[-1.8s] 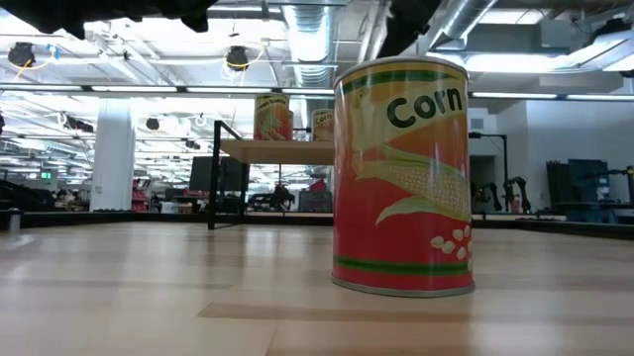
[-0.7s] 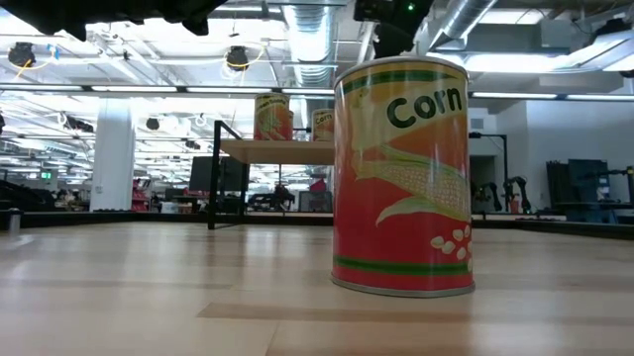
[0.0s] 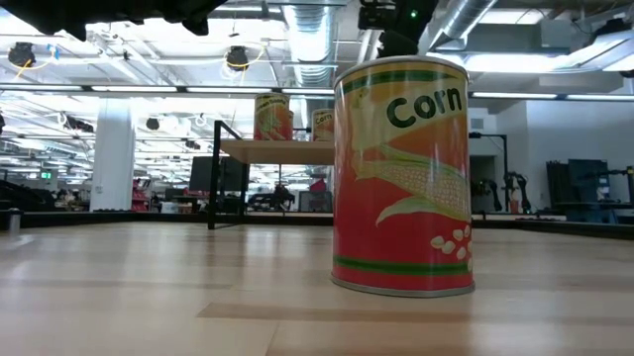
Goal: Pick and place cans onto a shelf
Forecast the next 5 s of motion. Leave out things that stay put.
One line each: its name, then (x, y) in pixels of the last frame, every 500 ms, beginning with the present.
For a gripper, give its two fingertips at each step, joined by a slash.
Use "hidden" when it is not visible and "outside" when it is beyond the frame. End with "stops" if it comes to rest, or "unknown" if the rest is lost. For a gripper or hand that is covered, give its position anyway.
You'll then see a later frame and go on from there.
red and yellow corn can: (402, 177) (402, 177) (402, 177) (402, 177) (402, 177) (402, 177) (402, 177) (394, 178) (370, 131) (346, 68) (333, 89)
robot's left gripper: outside outside outside outside outside (310, 34)/(310, 34) (365, 21)/(348, 16) (363, 88)/(347, 92) (362, 86)/(362, 86) outside (331, 50)/(331, 50)
robot's right gripper: (373, 92)/(374, 91) (373, 89)/(374, 88) (383, 117)/(383, 117) (373, 75)/(373, 75) (388, 70)/(387, 70) (408, 86)/(408, 86) (411, 88)/(410, 88) (415, 74)/(415, 74) (416, 70)/(415, 70) (417, 68)/(416, 69) (411, 72)/(411, 72)

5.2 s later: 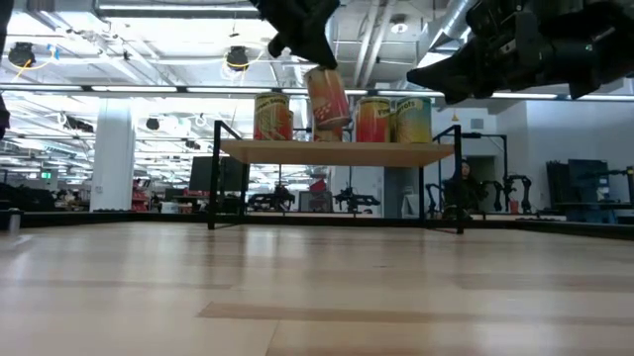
red and yellow corn can: (328, 97) (321, 116) (323, 120) stops
robot's left gripper: (334, 66)/(334, 66) (330, 87)/(330, 87) (333, 98)/(333, 98) (333, 97)/(336, 97) (343, 79)/(345, 78) (325, 93)/(325, 93) (331, 101)/(331, 101) (337, 37)/(337, 37) (300, 31)/(300, 31) (223, 59)/(223, 59) (187, 81)/(187, 81)
robot's right gripper: (410, 75)/(409, 75) (410, 74)/(409, 74) (410, 74)/(409, 74) (410, 74)/(409, 75) (410, 74)/(409, 75) (412, 71)/(411, 71) (412, 72)/(411, 72) (412, 71)/(411, 71) (416, 49)/(415, 49) (434, 66)/(434, 66) (473, 88)/(473, 88)

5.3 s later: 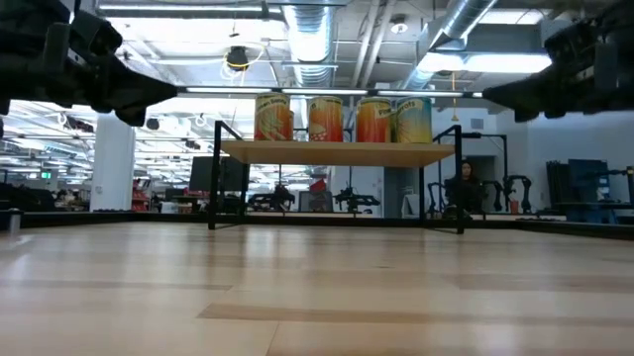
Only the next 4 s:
robot's right gripper: (484, 89)/(483, 89) (481, 102)/(481, 102) (484, 104)/(484, 104) (481, 115)/(481, 116) stops

